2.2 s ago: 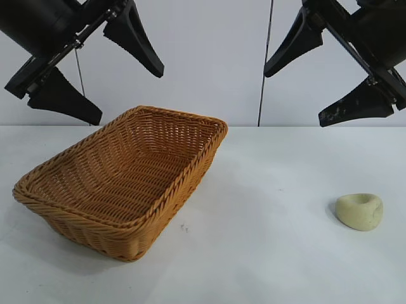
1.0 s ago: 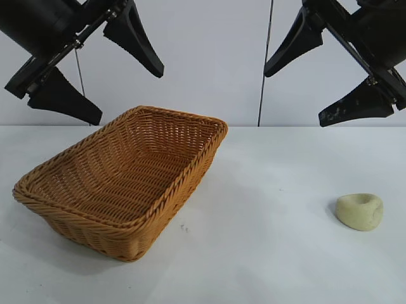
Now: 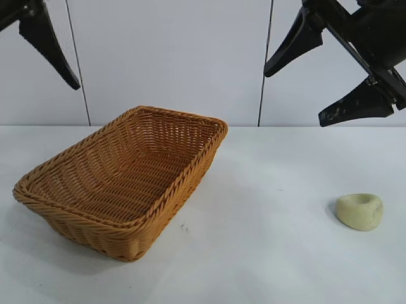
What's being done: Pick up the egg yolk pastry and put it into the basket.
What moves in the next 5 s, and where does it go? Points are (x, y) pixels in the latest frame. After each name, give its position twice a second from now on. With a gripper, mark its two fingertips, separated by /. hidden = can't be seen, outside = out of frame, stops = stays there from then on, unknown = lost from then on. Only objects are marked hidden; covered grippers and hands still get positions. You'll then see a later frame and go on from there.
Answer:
brown wicker basket: (122, 182) (122, 182) (122, 182) (122, 182) (132, 180) (154, 158) (177, 148) (202, 178) (198, 198) stops
left gripper: (77, 88)/(6, 143) (63, 118)/(1, 179) (86, 152)/(16, 222) (98, 187)/(41, 249) (91, 206)/(62, 245) (78, 181)/(65, 190) (91, 158)/(68, 152) (112, 174)/(87, 162) (113, 194)/(84, 181) (140, 167)/(83, 177) (116, 114)/(53, 122)

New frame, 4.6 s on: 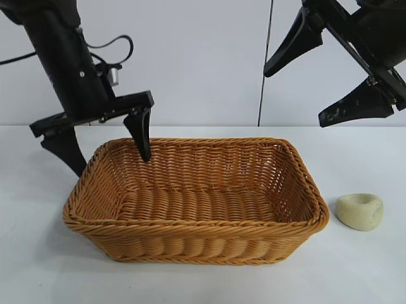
left gripper: (147, 160)/(84, 176) (110, 105)/(46, 111) outside outside outside outside outside outside outside outside outside
right gripper: (266, 75)/(321, 123) (266, 75)/(321, 123) (266, 75)/(321, 123) (266, 75)/(321, 123) (266, 75)/(321, 123) (266, 75)/(321, 123) (267, 77)/(322, 124) (301, 100)/(366, 131) (336, 143)/(405, 159) (334, 187)/(400, 202) (343, 208)/(385, 213)

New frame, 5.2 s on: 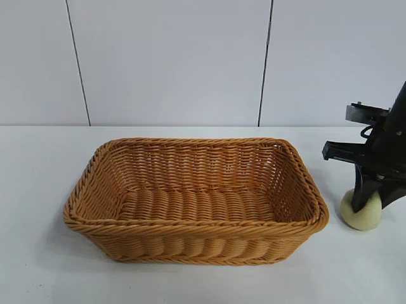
pale yellow egg yolk pastry: (361, 210) (354, 127) (301, 111) (213, 146) (203, 186) (202, 203) stops
right gripper: (355, 211)/(377, 208) (346, 129)/(369, 124) (294, 113)/(318, 106) (208, 149)/(229, 142) (195, 184)/(223, 179) (198, 162)/(264, 162) (276, 132)/(336, 133) (352, 104)/(405, 105) (374, 116)/(405, 118) outside outside

